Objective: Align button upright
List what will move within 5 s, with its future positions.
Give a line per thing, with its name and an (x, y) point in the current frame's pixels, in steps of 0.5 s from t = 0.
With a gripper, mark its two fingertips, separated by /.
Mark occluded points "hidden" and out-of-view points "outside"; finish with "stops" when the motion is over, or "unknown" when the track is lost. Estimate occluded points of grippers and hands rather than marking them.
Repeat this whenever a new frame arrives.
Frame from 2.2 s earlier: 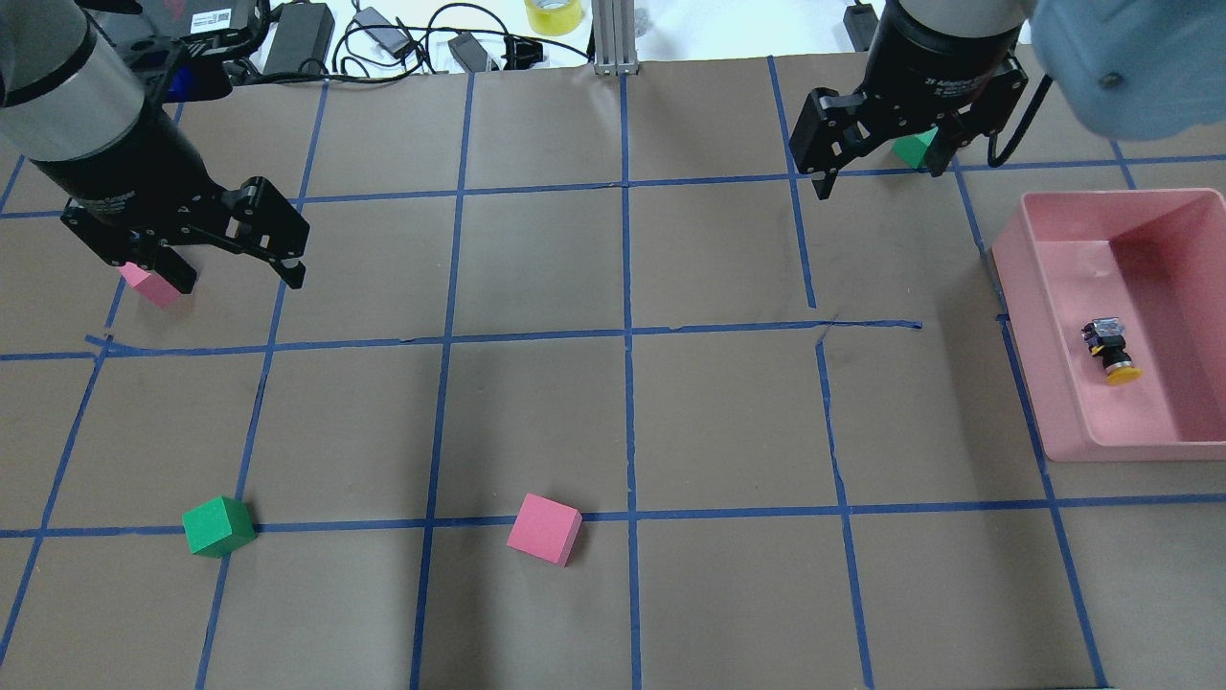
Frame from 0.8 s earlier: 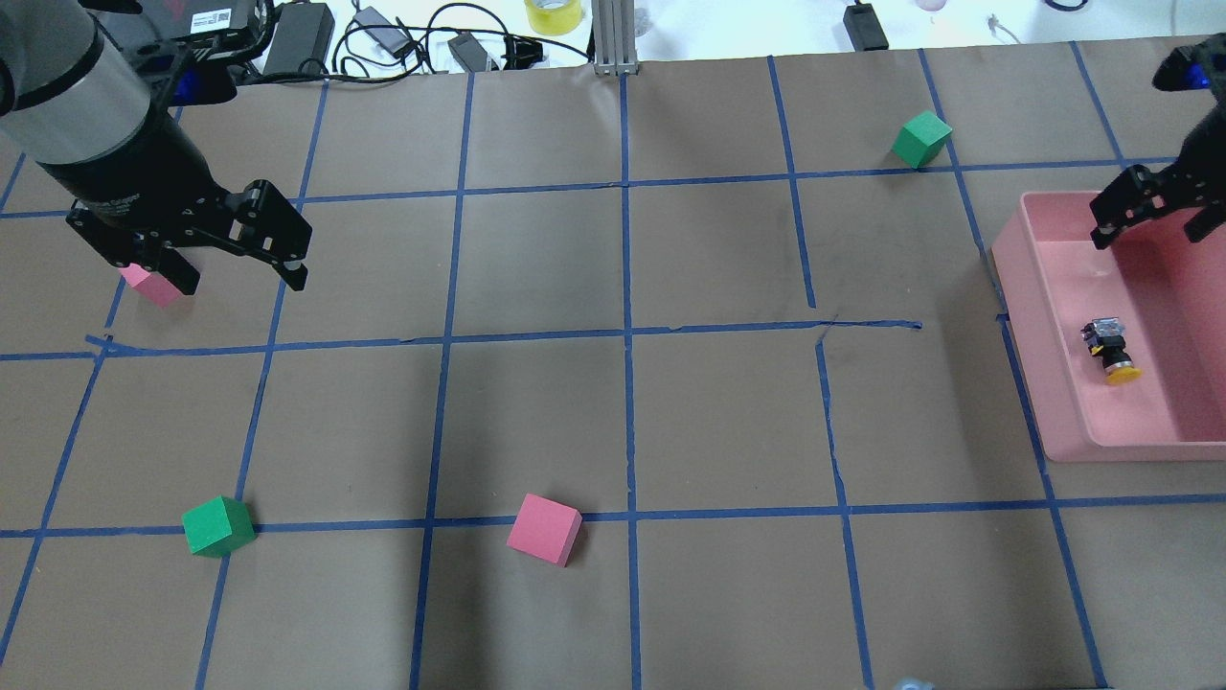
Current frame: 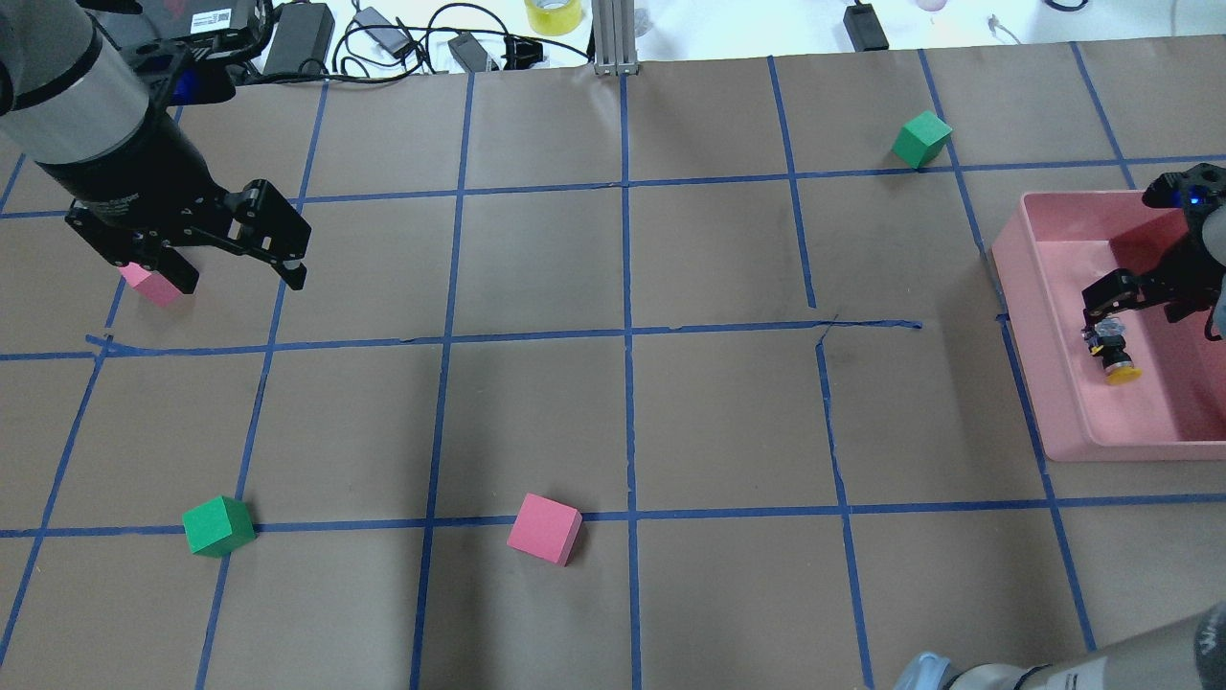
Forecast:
black button with yellow cap: (1111, 349) (1111, 349) (1111, 349) (1111, 349) (1111, 349) (1111, 349) (1113, 350) (1121, 345) (1133, 321) (1073, 275) (913, 256)
robot's right gripper: (1095, 321)/(1171, 319) (1082, 329)/(1155, 326) (1079, 330)/(1151, 327) (1077, 331)/(1148, 328) (1073, 332)/(1143, 328) (1072, 334)/(1141, 330) (1089, 337)/(1120, 334) (1094, 334)/(1124, 331) (1112, 312)/(1143, 309) (1071, 245)/(1105, 241) (888, 229)/(923, 229)

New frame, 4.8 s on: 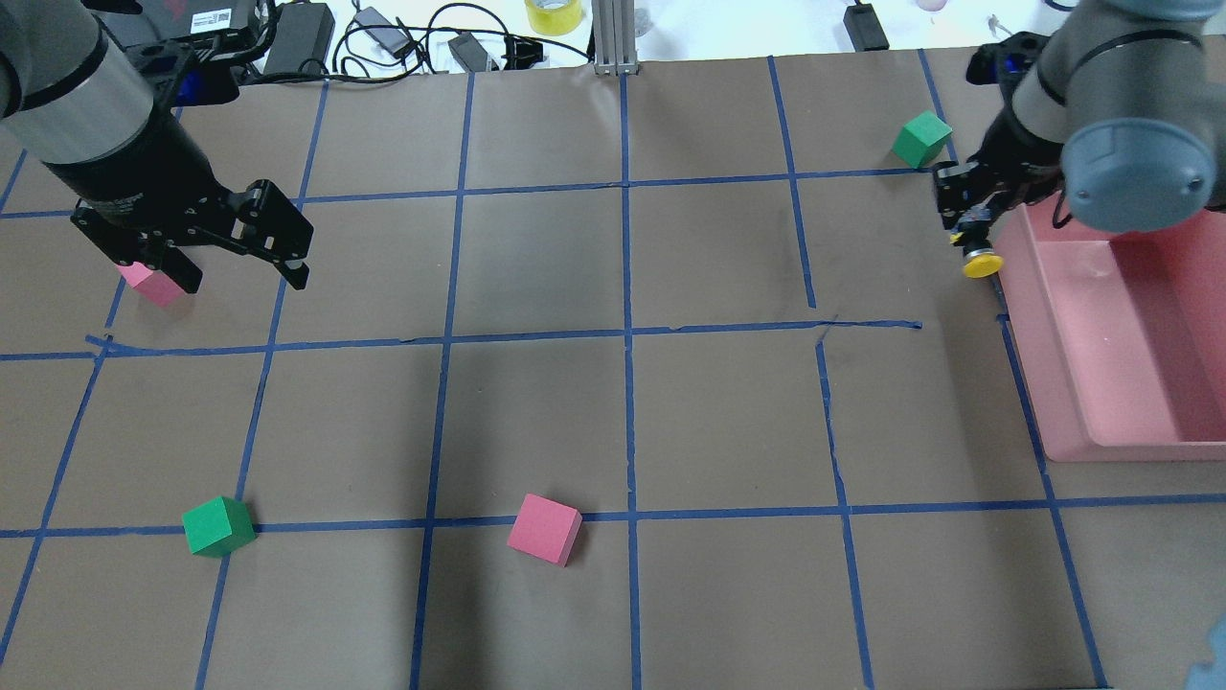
black button with yellow cap: (975, 243) (788, 282) (670, 324) (635, 345) (620, 360) (613, 368) stops
robot's left gripper: (200, 285)/(300, 281) (200, 285)/(299, 281) (200, 285)/(299, 281) (199, 285)/(299, 281) (199, 285)/(299, 282) (199, 287)/(299, 283) (200, 287)/(299, 282) (205, 284)/(303, 279) (218, 298)/(312, 292) (239, 274)/(326, 273) (285, 226)/(368, 229)
robot's right gripper: (956, 223)/(990, 221) (764, 261)/(797, 260) (645, 304)/(675, 299) (598, 336)/(627, 332) (594, 345)/(623, 341) (595, 348)/(624, 346) (589, 348)/(634, 346) (588, 302)/(660, 300) (725, 242)/(812, 236) (819, 177)/(924, 169) (835, 172)/(943, 162)

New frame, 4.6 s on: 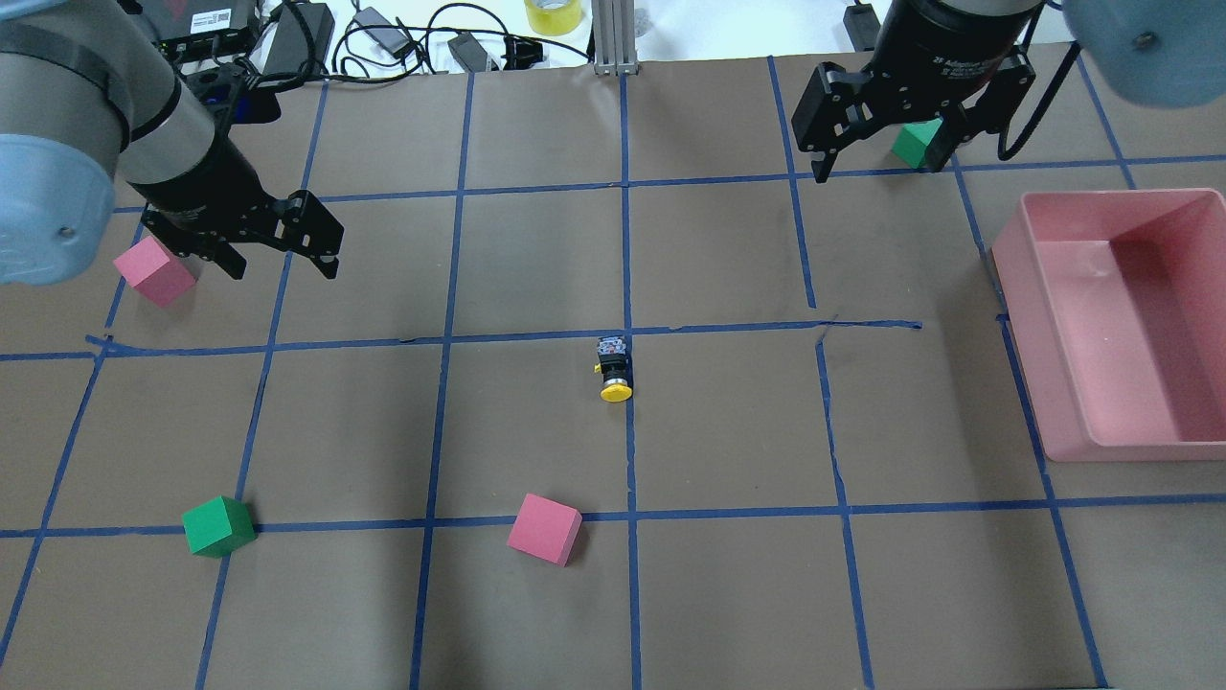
black button with yellow cap: (613, 370) (613, 370) (613, 370) (613, 370) (613, 370) (613, 370) (617, 370) (622, 370) (626, 344) (614, 318) (628, 328)
robot's left gripper: (243, 271)/(329, 270) (294, 218)/(377, 222) (442, 233)/(520, 236) (547, 318)/(623, 307) (566, 368)/(636, 354) (574, 395)/(640, 383) (585, 397)/(645, 386) (610, 393)/(639, 387) (626, 369)/(654, 355) (612, 340)/(629, 313) (639, 346)/(651, 317)
robot's right gripper: (824, 175)/(929, 166) (838, 173)/(945, 162) (851, 177)/(959, 161) (850, 183)/(958, 168) stops

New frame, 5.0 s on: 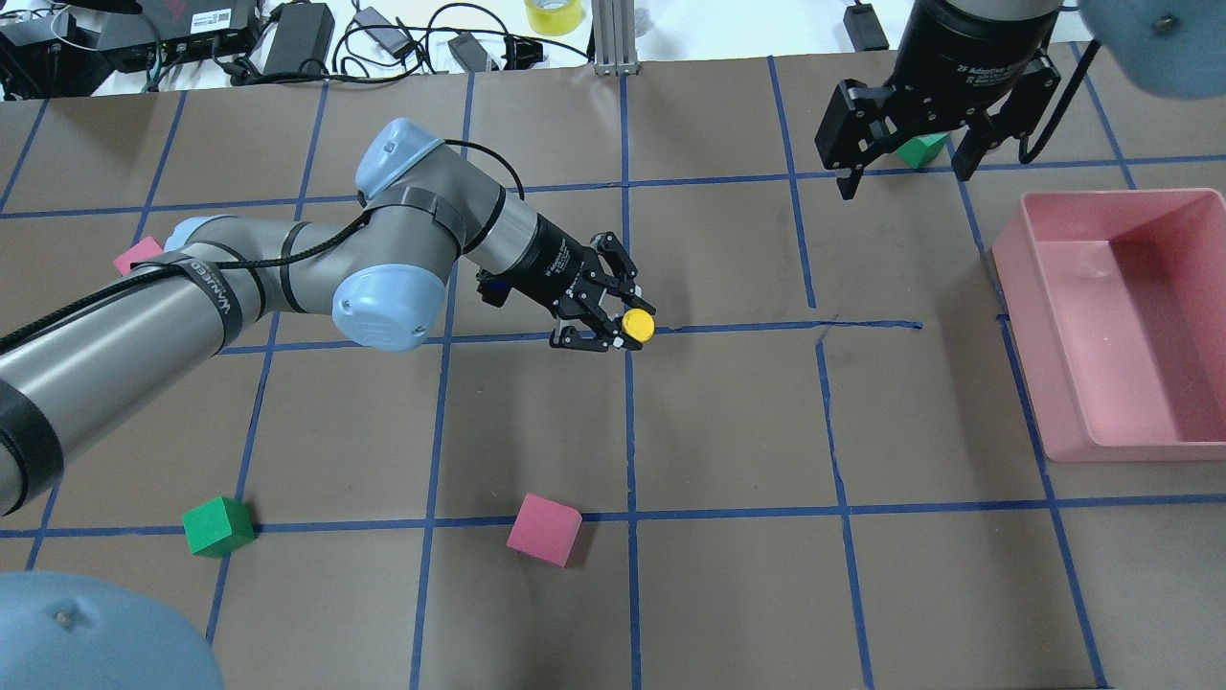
black button with yellow cap: (628, 328) (631, 340) (633, 351) (627, 356) stops
robot's left gripper: (638, 345)/(649, 315) (658, 355)/(666, 325) (648, 362)/(654, 334) (640, 366)/(646, 339) (634, 372)/(643, 332) (597, 360)/(613, 299) (502, 304)/(529, 238) (312, 243)/(383, 199) (193, 189)/(288, 159) (199, 169)/(297, 156) (201, 181)/(300, 176)

